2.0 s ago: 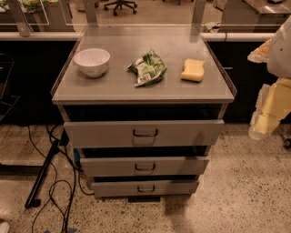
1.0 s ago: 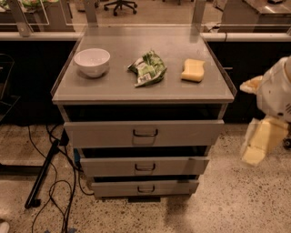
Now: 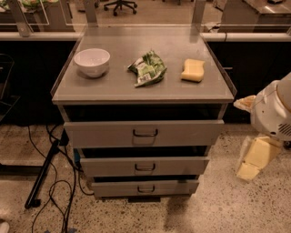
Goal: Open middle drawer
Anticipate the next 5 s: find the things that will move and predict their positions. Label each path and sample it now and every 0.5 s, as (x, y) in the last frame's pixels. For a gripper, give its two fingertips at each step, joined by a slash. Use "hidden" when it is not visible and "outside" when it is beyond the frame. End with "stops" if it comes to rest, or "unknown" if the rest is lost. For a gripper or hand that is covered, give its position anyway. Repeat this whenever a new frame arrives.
robot gripper: (234, 104)/(242, 181) (212, 125)/(221, 201) (196, 137)/(206, 210) (193, 142)/(203, 213) (185, 154)/(195, 223) (178, 155)/(186, 215) (177, 158)/(184, 218) (177, 158)/(180, 213) (178, 156)/(179, 208) (178, 157)/(178, 208) (177, 158)/(176, 207)

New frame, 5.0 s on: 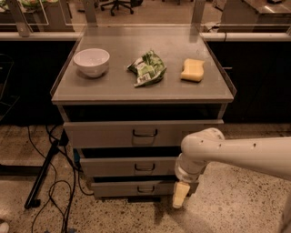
robot gripper: (177, 158)/(176, 207) (171, 159)/(170, 205) (165, 156)/(164, 200) (161, 154)/(160, 197) (159, 154)/(158, 197) (159, 155)/(159, 198) (164, 158)/(163, 204) (173, 164)/(172, 213) (170, 162)/(169, 209) (166, 160)/(166, 205) (162, 157)/(162, 200)

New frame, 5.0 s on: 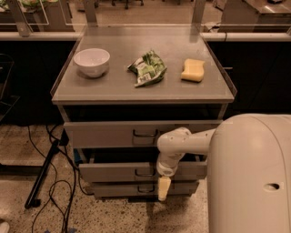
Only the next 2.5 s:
grey drawer with black handle: (145, 169) (145, 170) (145, 174) (145, 178) (145, 182) (145, 192)
robot gripper: (162, 157)/(162, 200) (162, 161)/(162, 206) (165, 167)/(165, 212) (171, 174)/(171, 220) (178, 183)/(178, 230) (190, 199)/(191, 231)

